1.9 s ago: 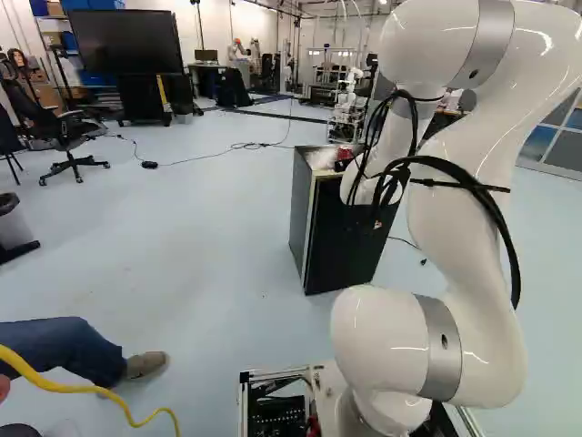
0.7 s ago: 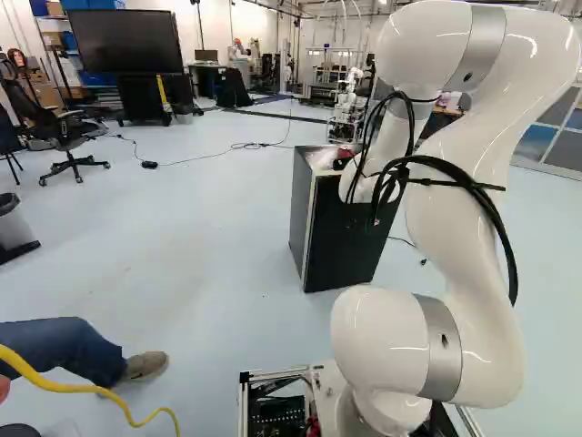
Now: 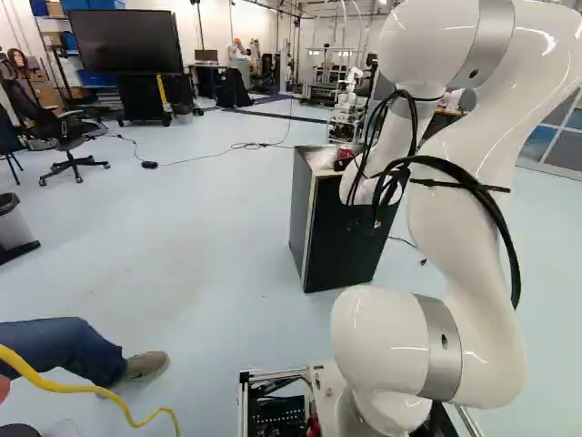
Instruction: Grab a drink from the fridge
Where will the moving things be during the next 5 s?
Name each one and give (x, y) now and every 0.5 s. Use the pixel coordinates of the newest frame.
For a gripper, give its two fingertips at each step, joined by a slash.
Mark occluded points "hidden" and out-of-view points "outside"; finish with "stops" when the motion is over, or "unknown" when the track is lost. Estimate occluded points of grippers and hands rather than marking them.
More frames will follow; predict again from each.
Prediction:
robot's right gripper: (331, 198)/(361, 192) (332, 193)/(362, 188) (332, 189)/(364, 183) (331, 181)/(363, 176) (331, 173)/(364, 169) (333, 165)/(366, 163) (332, 161)/(364, 159) (329, 161)/(360, 160) stops

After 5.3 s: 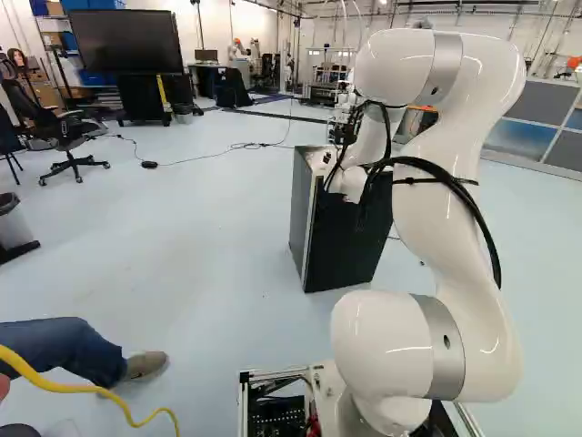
red drink can: (344, 157) hidden hidden hidden hidden hidden hidden hidden hidden hidden (324, 185)
robot's right gripper: (330, 153)/(360, 157) (330, 152)/(358, 155) (338, 151)/(349, 152) (339, 143)/(351, 144) (340, 135)/(352, 136) (340, 133)/(352, 134) (337, 135)/(349, 136) (331, 139)/(344, 140) (324, 150)/(337, 151) (317, 167)/(331, 168) (313, 183)/(328, 183)

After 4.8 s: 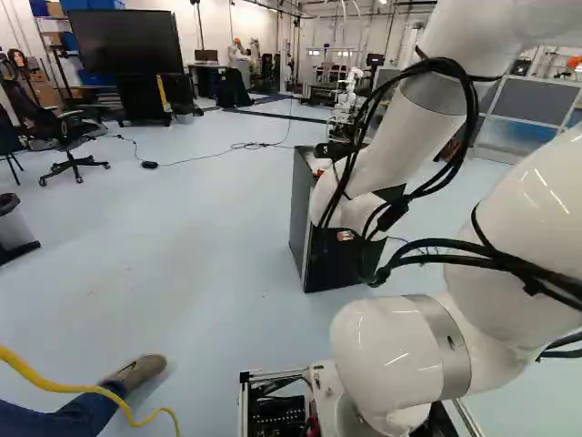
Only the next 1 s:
red drink can: (325, 180) (324, 193) (325, 199)
robot's right gripper: (315, 177)/(329, 177) (312, 190)/(327, 189) (312, 194)/(327, 194)

